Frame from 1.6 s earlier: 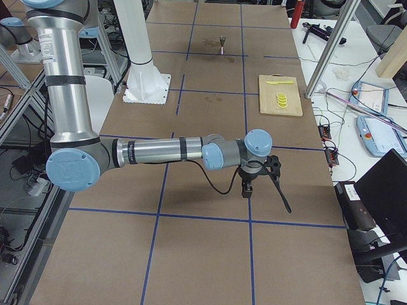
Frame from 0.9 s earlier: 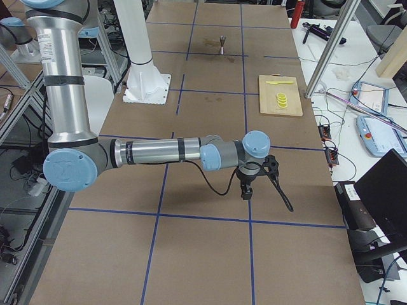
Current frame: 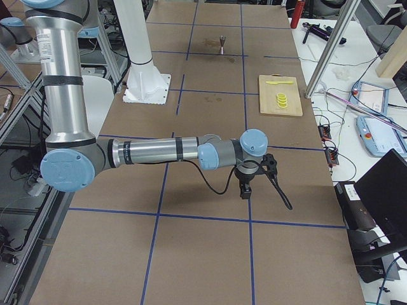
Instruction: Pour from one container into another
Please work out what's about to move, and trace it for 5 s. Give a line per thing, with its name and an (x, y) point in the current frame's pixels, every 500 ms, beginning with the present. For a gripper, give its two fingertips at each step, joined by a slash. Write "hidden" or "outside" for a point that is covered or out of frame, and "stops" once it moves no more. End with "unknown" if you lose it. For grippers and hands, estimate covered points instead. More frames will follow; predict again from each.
robot's left gripper: outside/(231, 3) (237, 16)/(233, 21) (233, 23)/(230, 27) (226, 28)/(224, 33) (221, 32)/(219, 39) (220, 36)/(219, 43) (220, 40)/(220, 47) (223, 40)/(223, 47) (225, 40)/(225, 47) (224, 43)/(225, 49) (223, 46)/(222, 51)
robot's right gripper: (239, 176)/(242, 196) (235, 178)/(238, 199) (232, 180)/(235, 200) (228, 177)/(232, 197) stops

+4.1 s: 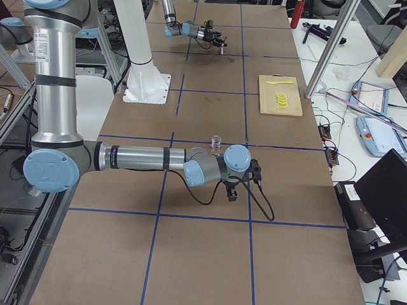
robot's right gripper: (226, 175)/(230, 195) (226, 175)/(230, 196) (226, 175)/(230, 195) (226, 175)/(230, 195) (226, 176)/(229, 196) (226, 176)/(229, 196) (226, 176)/(229, 196) (226, 176)/(230, 196) (229, 169)/(232, 189) (231, 153)/(235, 171) (227, 131)/(231, 148)

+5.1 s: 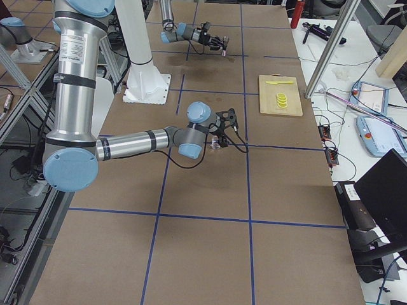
robot's right gripper: (224, 125)/(227, 142) (215, 127)/(218, 141) (205, 126)/(206, 139) (206, 132)/(206, 144) (208, 130)/(208, 143) (212, 137)/(212, 150) (216, 139)/(215, 151) (217, 140)/(216, 150) (218, 140)/(217, 150) stops

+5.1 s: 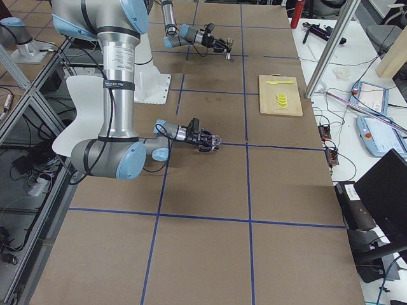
steel jigger: (229, 50) (230, 51) (231, 53) (233, 55) (233, 58) (233, 61) (232, 64) (230, 68) (229, 70) stops
small clear glass cup: (216, 142) (221, 128) (225, 114) (229, 98) (230, 88) (232, 78) (233, 70) (232, 63) stops
robot's left gripper: (230, 51)/(229, 53) (229, 53)/(228, 55) (232, 55)/(230, 57) (234, 57)/(233, 59) (235, 61)/(234, 63) (235, 64)/(234, 66) (231, 69)/(229, 71) (231, 71)/(229, 72) (231, 73)/(229, 75) stops
robot's right gripper: (220, 141)/(220, 148) (223, 132)/(223, 138) (229, 111)/(230, 117) (232, 93)/(233, 99) (233, 82)/(235, 88) (234, 75)/(236, 81) (235, 67)/(236, 73) (234, 63)/(236, 67) stops

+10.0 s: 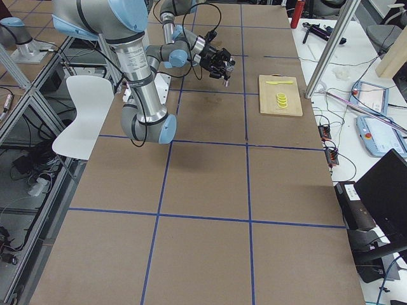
steel jigger: (227, 76) (227, 76) (227, 76) (227, 76) (227, 76) (227, 76) (228, 71) (231, 64) (231, 51) (232, 46) (233, 45)
small clear glass cup: (230, 63) (230, 63) (231, 63) (231, 63) (231, 62) (231, 62) (232, 65) (233, 69) (233, 77) (234, 79) (234, 80)
robot's left gripper: (229, 79)/(227, 80) (229, 78)/(227, 80) (228, 78)/(227, 80) (228, 78)/(227, 80) (228, 78)/(227, 80) (228, 78)/(227, 80) (228, 77)/(227, 79) (230, 67)/(229, 69) (232, 52)/(231, 54) (233, 43)/(231, 44) (237, 41)/(235, 43)
robot's right gripper: (230, 68)/(235, 64) (231, 68)/(236, 64) (231, 67)/(236, 63) (231, 66)/(236, 61) (232, 66)/(237, 60) (232, 65)/(237, 60) (233, 64)/(238, 61) (234, 72)/(238, 72) (234, 80)/(237, 82) (235, 82)/(238, 84) (235, 84)/(238, 86)

